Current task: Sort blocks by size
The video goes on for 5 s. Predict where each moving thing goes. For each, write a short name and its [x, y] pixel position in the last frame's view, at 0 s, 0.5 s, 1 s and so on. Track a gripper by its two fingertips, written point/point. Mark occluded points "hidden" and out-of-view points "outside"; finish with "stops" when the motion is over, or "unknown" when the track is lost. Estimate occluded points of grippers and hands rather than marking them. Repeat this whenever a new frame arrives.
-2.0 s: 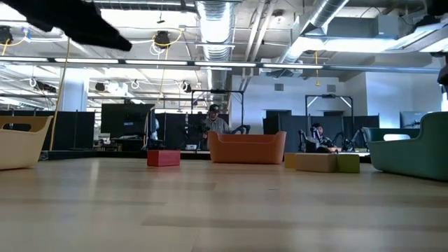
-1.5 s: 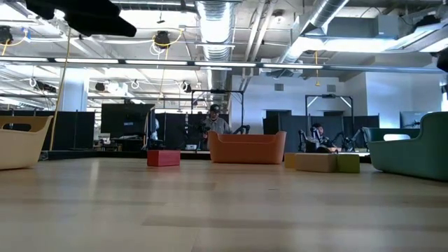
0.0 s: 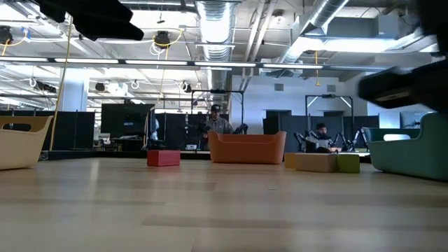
flat green block: hidden hidden [374, 186] [379, 187] [382, 186] [360, 143] [380, 113] [411, 90] [425, 101] [425, 120] hidden
robot's left gripper: [142, 23]/[131, 4] [140, 24]/[127, 2] [140, 24]/[127, 3] [140, 24]/[126, 3] [140, 23]/[126, 3] [141, 20]/[125, 6] [143, 14]/[125, 5] [145, 8]/outside [143, 13]/outside [152, 22]/[139, 10] [160, 32]/[151, 24]
robot's right gripper: outside [391, 140]/[356, 142] [392, 148]/[329, 146] [428, 198]/[354, 186] [411, 201]/[370, 194] [369, 150]/[348, 149] [398, 125]/[386, 121] [432, 65]/[434, 62] [425, 107]/[436, 101] [431, 135]/[445, 131] [428, 138]/[447, 132]

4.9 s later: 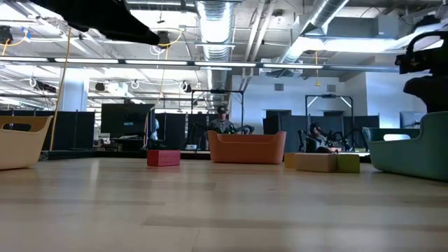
robot's left gripper: [158, 30]/[148, 21] [164, 44]/[159, 39] [157, 89]/[160, 91] [142, 116]/[142, 118] [135, 94]/[120, 92] [100, 116]/[77, 119] [77, 119]/[43, 123] [77, 119]/[43, 123] [77, 119]/[43, 122] [76, 119]/[42, 123] [73, 119]/[37, 122]
robot's right gripper: [430, 138]/[447, 133] [422, 135]/[439, 130] [388, 111]/[403, 109] [263, 73]/[272, 80] [199, 102]/[207, 110] [169, 128]/[181, 133] [164, 154]/[178, 155] [161, 155]/[174, 155] [163, 162]/[172, 158] [186, 154]/[192, 150] [191, 148]/[191, 142]

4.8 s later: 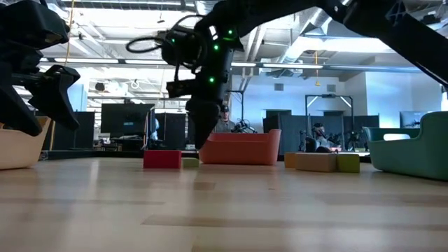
flat green block: [188, 162] [188, 162] [188, 162] [190, 162] [210, 164] [223, 166] [218, 167] [218, 167] [218, 167] [224, 167] [224, 166]
robot's left gripper: [73, 119]/[37, 123] [74, 119]/[38, 122] [74, 118]/[39, 122] [77, 117]/[42, 121] [77, 117]/[42, 121] [77, 116]/[42, 121] [84, 111]/[50, 117] [82, 108]/[43, 114] [76, 110]/[27, 118] [70, 108]/[12, 115] [69, 108]/[8, 116]
robot's right gripper: [197, 148]/[201, 143] [184, 146]/[182, 139] [185, 147]/[185, 143] [192, 168]/[190, 162] [221, 173]/[214, 168] [228, 141]/[224, 140] [207, 134]/[223, 134] [196, 140]/[221, 138] [201, 153]/[229, 153] [200, 174]/[230, 176] [209, 163]/[234, 158]

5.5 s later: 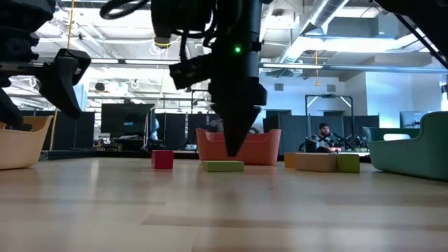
flat green block: [223, 166] [223, 166] [222, 166] [222, 167] [223, 161] [242, 97] [292, 72] [355, 90] [419, 109] hidden hidden
robot's left gripper: [67, 111]/[8, 117] [66, 115]/[10, 121] [72, 114]/[24, 119] [79, 112]/[39, 115] [82, 110]/[45, 114] [82, 110]/[44, 114] [85, 106]/[48, 110] [86, 104]/[49, 107] stops
robot's right gripper: [233, 156]/[233, 146] [229, 156]/[224, 148] [227, 157]/[221, 155] [234, 176]/[226, 172] [232, 176]/[229, 172] [230, 97]/[230, 97] [294, 23]/[292, 28] [363, 45]/[362, 50] [429, 115]/[429, 114] outside outside

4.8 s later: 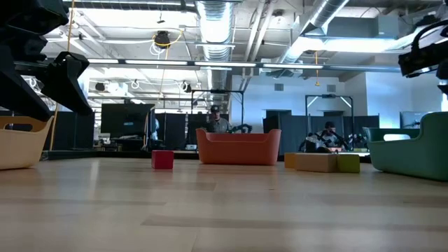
tan block: [316, 162] [316, 162] [316, 162] [316, 162] [316, 162] [312, 162] [295, 162] [285, 162] [284, 162] [283, 162] [298, 163]
orange block: [298, 160] [298, 160] [298, 160] [298, 160] [298, 160] [296, 160] hidden hidden hidden [286, 160] [286, 160]
thick olive green block: [348, 163] [348, 163] [348, 163] [348, 163] [348, 163] [358, 163] [364, 163] stops
robot's right gripper: outside outside [418, 100]/[427, 100] [340, 79]/[344, 89] [329, 140]/[333, 139] [326, 161]/[334, 155] [302, 156]/[312, 154] [290, 145]/[300, 150] [276, 135]/[283, 134] [264, 136]/[276, 138] [262, 163]/[274, 163]

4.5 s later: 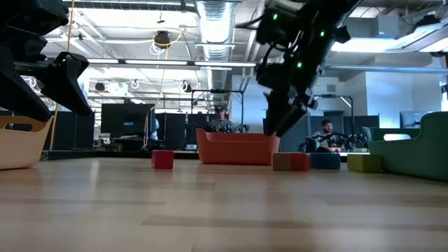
tan block: [283, 162] [298, 163] [313, 163] [323, 164] [324, 164] [304, 149] [261, 116] [242, 117] hidden hidden hidden
red-orange block: [298, 162] [305, 161] [311, 161] stops
robot's left gripper: [85, 104]/[47, 107] [85, 104]/[47, 107] [86, 103]/[47, 106] [87, 100]/[49, 101] stops
robot's right gripper: [264, 136]/[276, 138] [262, 163]/[274, 163] [284, 133]/[291, 131] [311, 156]/[315, 152] [315, 170]/[320, 165] [307, 164]/[311, 163] [239, 100]/[246, 103] [232, 109]/[239, 112] [234, 141]/[242, 142] [233, 143]/[242, 144] [228, 131]/[240, 133]

